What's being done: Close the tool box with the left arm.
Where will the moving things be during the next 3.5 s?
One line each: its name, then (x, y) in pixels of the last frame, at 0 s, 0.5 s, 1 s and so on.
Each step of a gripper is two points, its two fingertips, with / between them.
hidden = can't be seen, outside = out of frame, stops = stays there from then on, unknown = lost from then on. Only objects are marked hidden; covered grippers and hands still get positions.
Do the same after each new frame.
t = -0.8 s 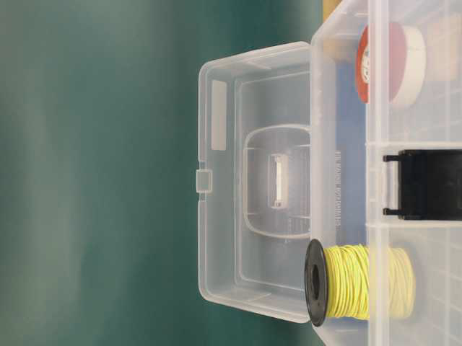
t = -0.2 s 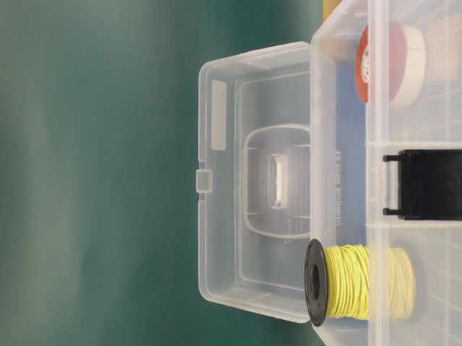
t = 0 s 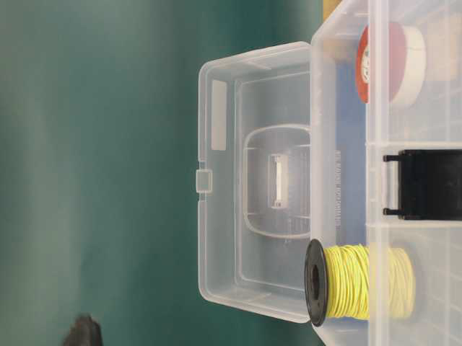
clear plastic toolbox lid: (255, 182) (255, 182) (255, 182) (253, 182) (242, 182) (228, 182) (260, 180) (310, 177)
black robot gripper: (84, 314)/(92, 318) (136, 244)/(143, 247) (195, 207)/(201, 211) (218, 201)/(224, 205) (188, 198)/(195, 203) (154, 212)/(164, 219) (133, 253)/(145, 263) (119, 297)/(131, 308)

